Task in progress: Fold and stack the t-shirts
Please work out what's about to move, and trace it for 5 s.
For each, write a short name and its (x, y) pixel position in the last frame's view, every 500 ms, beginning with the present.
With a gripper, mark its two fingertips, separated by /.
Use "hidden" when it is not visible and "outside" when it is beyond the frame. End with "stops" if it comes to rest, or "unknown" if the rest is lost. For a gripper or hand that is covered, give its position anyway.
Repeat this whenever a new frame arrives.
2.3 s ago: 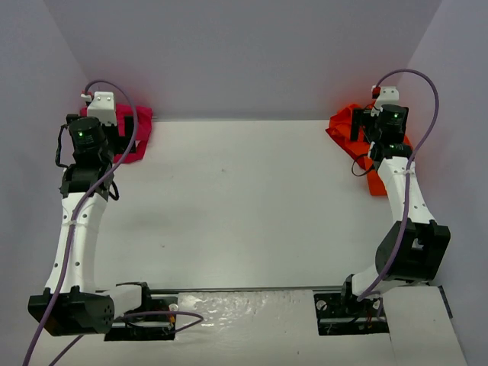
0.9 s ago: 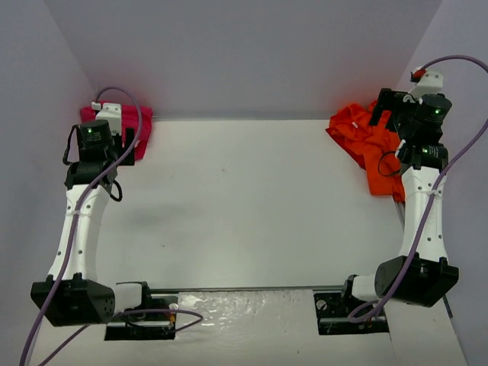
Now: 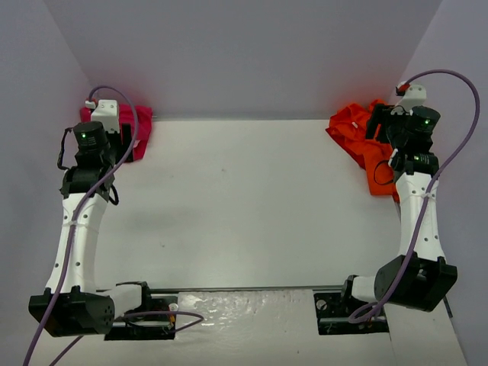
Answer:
orange t-shirt: (374, 146) (374, 146) (374, 146) (374, 146) (374, 146) (374, 146) (374, 146) (374, 146) (374, 146) (353, 143) (326, 139)
left gripper: (85, 126)/(127, 124) (83, 128)/(132, 127) (101, 133)/(127, 132) (96, 135)/(135, 135) (92, 137)/(140, 137) (95, 139)/(142, 140) (101, 140)/(145, 141) (103, 139)/(145, 141) (102, 138)/(144, 141) (99, 137)/(143, 139) (93, 136)/(140, 136)
right gripper: (377, 105)/(416, 117) (370, 108)/(414, 120) (373, 113)/(392, 119) (361, 103)/(394, 106) (342, 107)/(374, 105) (339, 109)/(372, 101) (337, 112)/(369, 103) (342, 114)/(371, 105) (352, 114)/(368, 110) (340, 99)/(344, 100) (321, 79)/(324, 83)

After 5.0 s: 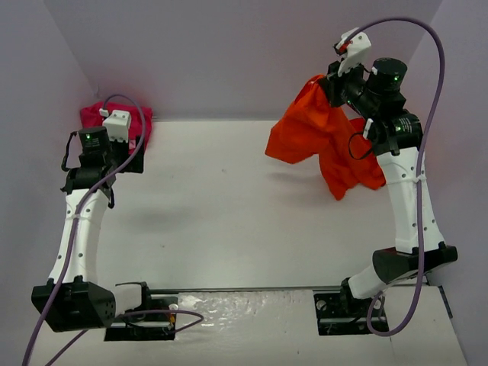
orange t-shirt: (326, 139) (323, 152) (320, 161) (320, 163) (320, 165) (315, 164) (308, 163) (162, 159) (157, 172) (226, 188) (229, 189)
left gripper: (93, 136)/(140, 136) (145, 130)/(180, 132) (217, 125)/(245, 128) (229, 131)/(253, 135) (242, 137)/(260, 141) (240, 137)/(253, 140) (237, 136)/(243, 138) (161, 117)/(167, 118) (168, 113)/(173, 115) (245, 153)/(248, 156) (242, 151)/(245, 154)
right gripper: (321, 79)/(324, 83) (301, 107)/(305, 111) (297, 121)/(300, 125) (298, 125)/(301, 128) (298, 128)/(301, 132) (306, 129)/(309, 133) (316, 130)/(319, 133) (302, 160)/(304, 174) (292, 169)/(297, 186) (288, 175)/(298, 191) (277, 176)/(289, 194)

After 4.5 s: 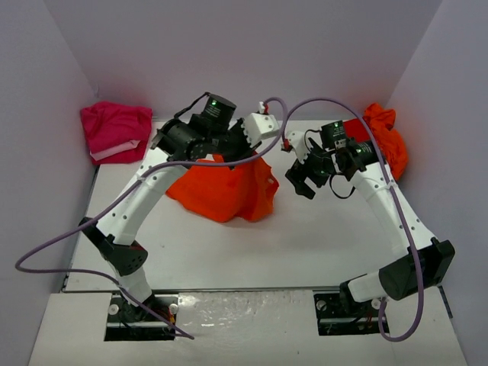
orange t-shirt: (226, 188) (229, 189) (223, 183) (214, 176) (204, 178) (201, 178) (196, 179) (194, 181) (193, 183) (189, 183) (199, 175)
left gripper: (245, 153)/(248, 156) (242, 151)/(245, 154) (219, 139)/(223, 142) (195, 126)/(199, 129) (195, 126)/(198, 129) (191, 125)/(195, 128) (189, 123)/(193, 126) (186, 124)/(190, 127) (175, 125)/(179, 128) (160, 129)/(164, 131) (153, 132)/(158, 134)
right gripper: (288, 175)/(298, 191) (277, 176)/(289, 194) (272, 180)/(284, 198) (266, 184)/(278, 202) (247, 185)/(261, 204) (232, 193)/(246, 212) (224, 194)/(235, 208) (222, 196)/(231, 208) (221, 198)/(235, 217) (209, 201)/(225, 217) (238, 175)/(253, 192)

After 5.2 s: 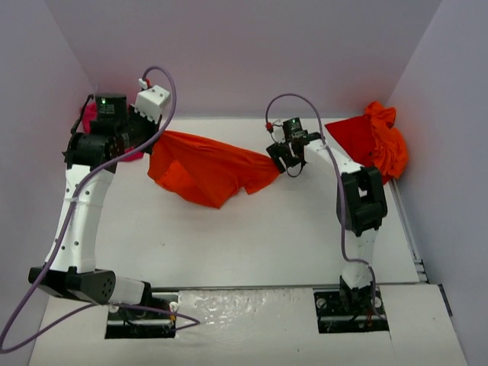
orange t-shirt: (210, 169) (191, 175) (181, 179) (181, 183) (182, 184) (204, 177) (259, 165) (283, 193) (270, 193) (222, 187) (191, 207)
left gripper: (153, 132)/(158, 134) (150, 131)/(154, 133) (149, 131)/(153, 133) (152, 136)/(157, 139) (152, 137)/(157, 139) (166, 141)/(170, 144) (203, 155)/(206, 159) (244, 187)/(244, 191) (225, 186)/(226, 190) (163, 156)/(168, 161) (162, 148)/(184, 165)
right gripper: (269, 149)/(281, 169) (247, 167)/(258, 187) (215, 194)/(226, 213) (220, 189)/(229, 203) (223, 182)/(227, 187) (254, 165)/(258, 169) (330, 127)/(332, 131) (336, 124)/(338, 127) (299, 124)/(302, 128) (217, 138)/(223, 144) (204, 154)/(221, 171)

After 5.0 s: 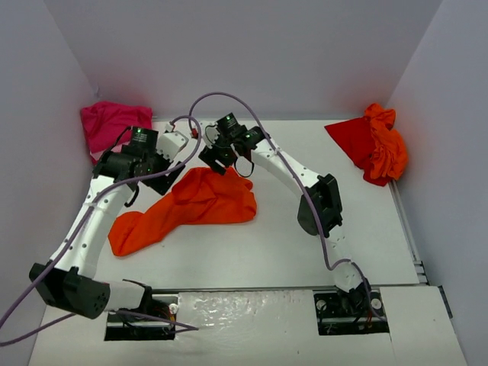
orange t-shirt: (191, 207) (191, 207) (191, 207) (191, 207) (191, 207) (191, 207) (191, 207) (191, 207) (189, 206) (184, 203) (180, 199)
left gripper: (161, 149)/(183, 165) (177, 146)/(197, 155) (181, 160)/(198, 169) (185, 169)/(200, 178) (187, 171)/(201, 180) (188, 168)/(201, 176) (191, 171)/(199, 175) (192, 174)/(197, 178) (187, 170)/(191, 173) (172, 154)/(176, 157) (157, 138)/(161, 140)
right gripper: (201, 156)/(218, 172) (246, 140)/(262, 160) (251, 141)/(267, 163) (254, 143)/(270, 166) (255, 143)/(271, 167) (255, 143)/(271, 167) (255, 145)/(271, 168) (255, 146)/(272, 169) (250, 149)/(266, 172) (232, 159)/(247, 180) (215, 168)/(227, 187)

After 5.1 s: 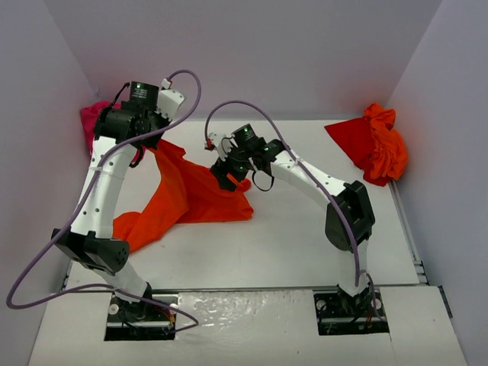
orange t-shirt: (179, 199) (171, 193) (150, 186) (141, 194) (145, 201) (146, 207) (146, 207) (167, 207) (203, 212) (207, 215) (207, 217)
left gripper: (155, 136)/(159, 138) (145, 128)/(149, 130) (104, 134)/(109, 136) (93, 139)/(99, 141) (101, 143)/(106, 144) (108, 152)/(112, 153) (109, 163)/(114, 165) (119, 169)/(123, 172) (139, 185)/(142, 189) (138, 203)/(141, 206) (133, 207)/(136, 210)
right gripper: (213, 169)/(225, 188) (206, 179)/(219, 197) (213, 180)/(222, 192) (237, 153)/(248, 168) (203, 178)/(216, 192) (185, 201)/(198, 212) (182, 201)/(187, 205) (215, 209)/(220, 212) (250, 215)/(258, 218) (234, 195)/(249, 200) (222, 201)/(236, 206)

